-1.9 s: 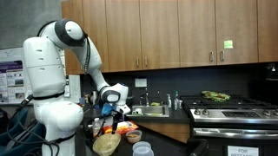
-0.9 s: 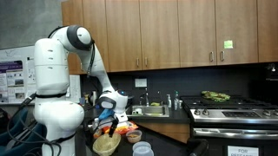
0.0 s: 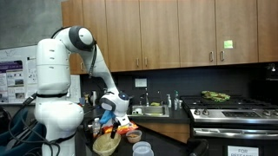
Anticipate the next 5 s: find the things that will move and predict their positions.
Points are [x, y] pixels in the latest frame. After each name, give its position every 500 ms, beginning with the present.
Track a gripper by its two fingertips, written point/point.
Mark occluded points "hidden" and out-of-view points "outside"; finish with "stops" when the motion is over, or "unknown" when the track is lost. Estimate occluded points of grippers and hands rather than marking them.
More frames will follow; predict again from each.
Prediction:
gripper: [112, 138]/[116, 128] [112, 135]/[114, 125] [114, 132]/[117, 123] [113, 130]/[116, 121] [114, 131]/[115, 121] [114, 138]/[114, 129] [120, 140]/[121, 131] [122, 140]/[123, 131] [123, 139]/[123, 133] [122, 139]/[122, 135] [121, 139]/[121, 138]

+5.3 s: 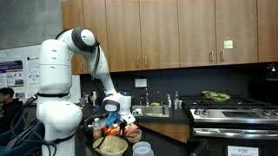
gripper: [121, 139]/[121, 138] [122, 138]/[122, 138] [124, 134]/[124, 134] [119, 124]/[119, 123] [115, 121]/[115, 121] [114, 123]/[114, 123] [114, 125]/[115, 124] [117, 127]/[117, 126] [120, 128]/[120, 128] [120, 131]/[121, 130] [120, 131]/[120, 131]

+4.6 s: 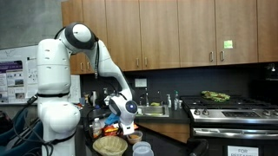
gripper: [120, 131]/[120, 131] [119, 131]/[119, 131] [117, 130]/[117, 129] [116, 130]/[116, 129] [116, 130]/[116, 129] [116, 130]/[116, 129] [116, 130]/[116, 129] [117, 128]/[117, 128] [119, 127]/[119, 127] stops

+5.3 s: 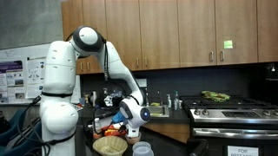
gripper: [121, 128]/[121, 127] [122, 128]/[122, 128] [121, 131]/[121, 130] [120, 132]/[120, 132] [118, 134]/[118, 133] [117, 134]/[117, 134] [115, 135]/[115, 134] [112, 133]/[112, 132] [112, 129]/[112, 129] stops

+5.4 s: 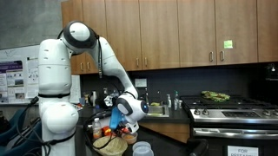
gripper: [112, 129]/[112, 129] [113, 130]/[113, 129] [113, 130]/[113, 129] [113, 130]/[113, 129] [113, 130]/[113, 130] [112, 131]/[113, 129] [112, 134]/[114, 126] [111, 135]/[114, 124] [110, 130]/[111, 119] [110, 122]/[108, 113] [117, 116]/[113, 109]

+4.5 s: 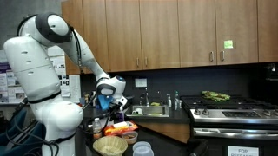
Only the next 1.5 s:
gripper: [110, 121]/[108, 113] [118, 115]/[113, 109] [128, 112]/[123, 109] [126, 113]/[121, 113]

